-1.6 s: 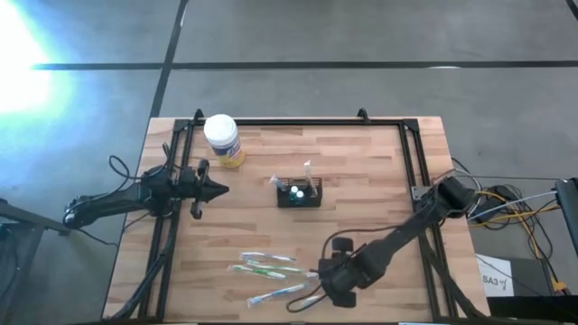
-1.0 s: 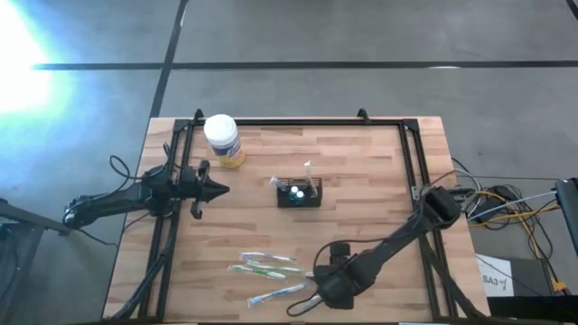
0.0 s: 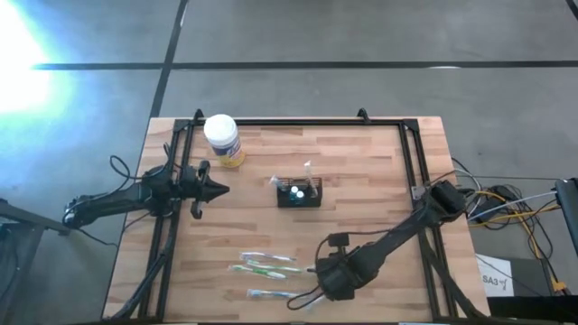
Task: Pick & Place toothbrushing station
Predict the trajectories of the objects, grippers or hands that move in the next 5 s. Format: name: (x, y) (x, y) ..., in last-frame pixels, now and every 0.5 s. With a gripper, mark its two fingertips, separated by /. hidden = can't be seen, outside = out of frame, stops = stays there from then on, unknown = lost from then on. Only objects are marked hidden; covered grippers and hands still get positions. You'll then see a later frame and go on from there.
wrapped purple toothbrush: (331, 274) (320, 248) (315, 217) (317, 191) stops
robot's right gripper: (330, 265)/(330, 265) (311, 254)/(311, 254) (314, 209)/(314, 209) (316, 188)/(316, 188) (312, 187)/(312, 187) (312, 189)/(312, 189) (311, 191)/(312, 191) (311, 193)/(314, 186) (330, 191)/(333, 183) (352, 201)/(352, 201) (368, 196)/(368, 196)

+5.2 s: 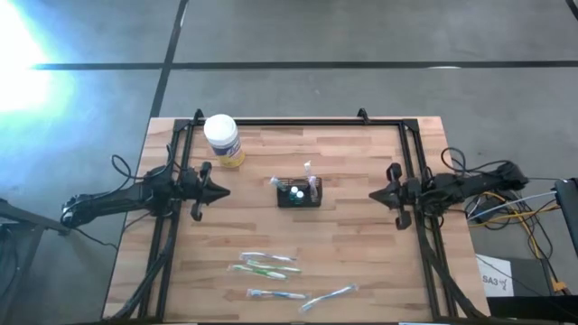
wrapped green and white toothbrush: (258, 272) (258, 272) (258, 272) (258, 272) (258, 272) (258, 272) (258, 272) (258, 272) (258, 273) (254, 274) (249, 243)
robot's left gripper: (230, 193)/(230, 195) (231, 193)/(230, 194) (231, 193)/(230, 195) (226, 209)/(226, 210) (234, 232)/(232, 236) (239, 261)/(237, 267) (241, 267)/(238, 280) (240, 265)/(237, 278) (239, 271)/(238, 273) (236, 268)/(236, 268) (234, 235)/(234, 235)

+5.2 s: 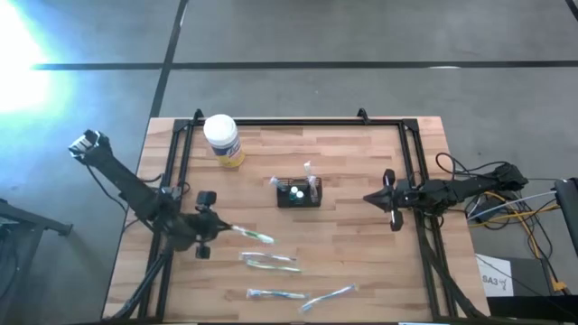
wrapped green and white toothbrush: (247, 233) (255, 228) (272, 221) (285, 213) (287, 203) (287, 202) (288, 200) (289, 200) (306, 206) (324, 213) (334, 216)
robot's left gripper: (232, 227)/(232, 227) (235, 217)/(235, 217) (246, 210)/(246, 210) (258, 201)/(258, 201) (259, 194)/(259, 194) (260, 194)/(260, 194) (260, 194)/(260, 195) (256, 193)/(257, 199) (240, 198)/(241, 210) (238, 223)/(237, 225) (231, 219)/(231, 220)
robot's right gripper: (363, 199)/(363, 199) (359, 200)/(359, 200) (349, 196)/(349, 196) (324, 201)/(324, 199) (305, 213)/(306, 199) (305, 209)/(306, 197) (306, 204)/(306, 203) (311, 203)/(311, 202) (325, 204)/(325, 203) (338, 221)/(338, 219) (345, 217)/(345, 216)

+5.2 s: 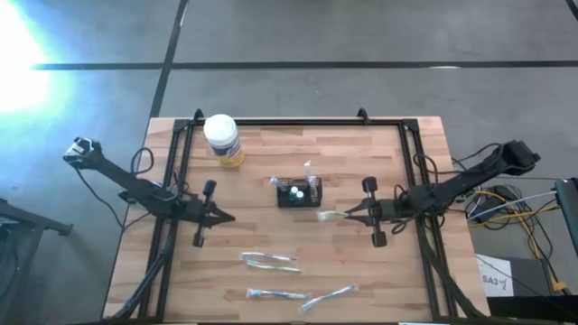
wrapped green and white toothbrush: (337, 215) (342, 212) (339, 212) (312, 218) (295, 219) (293, 213) (293, 213) (292, 215) (274, 209) (250, 205) (242, 196)
robot's left gripper: (234, 218)/(234, 218) (236, 209)/(236, 210) (238, 205)/(238, 206) (256, 208)/(256, 210) (280, 205)/(281, 220) (288, 203)/(289, 222) (293, 200)/(294, 218) (295, 212)/(295, 214) (276, 204)/(276, 205) (252, 201)/(252, 202) (240, 190)/(240, 192)
robot's right gripper: (343, 216)/(343, 215) (344, 212)/(344, 211) (342, 212)/(342, 211) (322, 215)/(321, 214) (306, 217)/(306, 215) (304, 212)/(304, 211) (304, 212)/(304, 211) (304, 212)/(304, 211) (305, 211)/(306, 198) (341, 222)/(340, 220) (356, 201)/(356, 201)

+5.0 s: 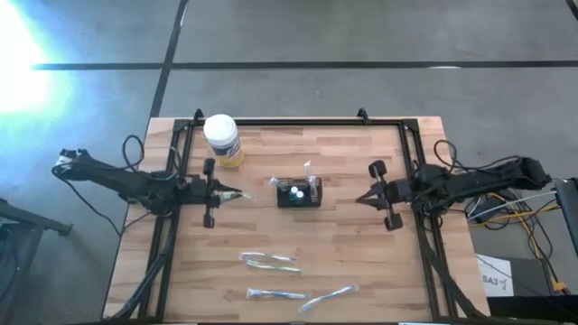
wrapped green and white toothbrush: (242, 196) (238, 203) (251, 201) (271, 193) (278, 191) (281, 192) stops
robot's left gripper: (240, 190)/(240, 192) (238, 201)/(237, 202) (252, 200)/(252, 202) (275, 188)/(275, 190) (286, 188)/(286, 190) (290, 188)/(290, 190) (289, 184)/(289, 194) (286, 177)/(287, 193) (240, 180)/(239, 188) (224, 192)/(224, 192) (223, 197)/(223, 197)
robot's right gripper: (356, 201)/(356, 201) (358, 199)/(358, 199) (357, 192)/(357, 192) (356, 193)/(356, 193) (356, 193)/(356, 193) (356, 193)/(356, 193) (356, 193)/(356, 193) (356, 193)/(356, 193) (356, 194)/(356, 194) (357, 193)/(357, 193) (356, 186)/(356, 186)

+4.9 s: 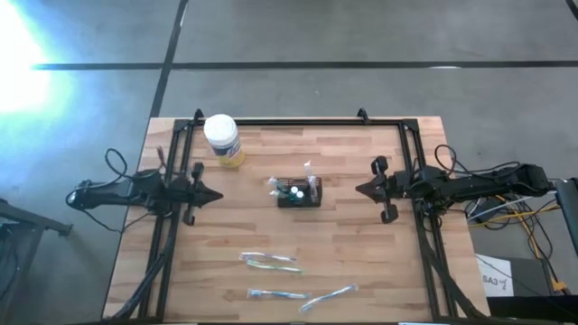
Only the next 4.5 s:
robot's right gripper: (356, 188)/(356, 188) (351, 185)/(351, 185) (326, 193)/(326, 193) (297, 217)/(297, 217) (275, 233)/(275, 233) (272, 256)/(272, 245) (278, 267)/(277, 255) (279, 264)/(280, 253) (271, 265)/(272, 254) (272, 261)/(273, 251)

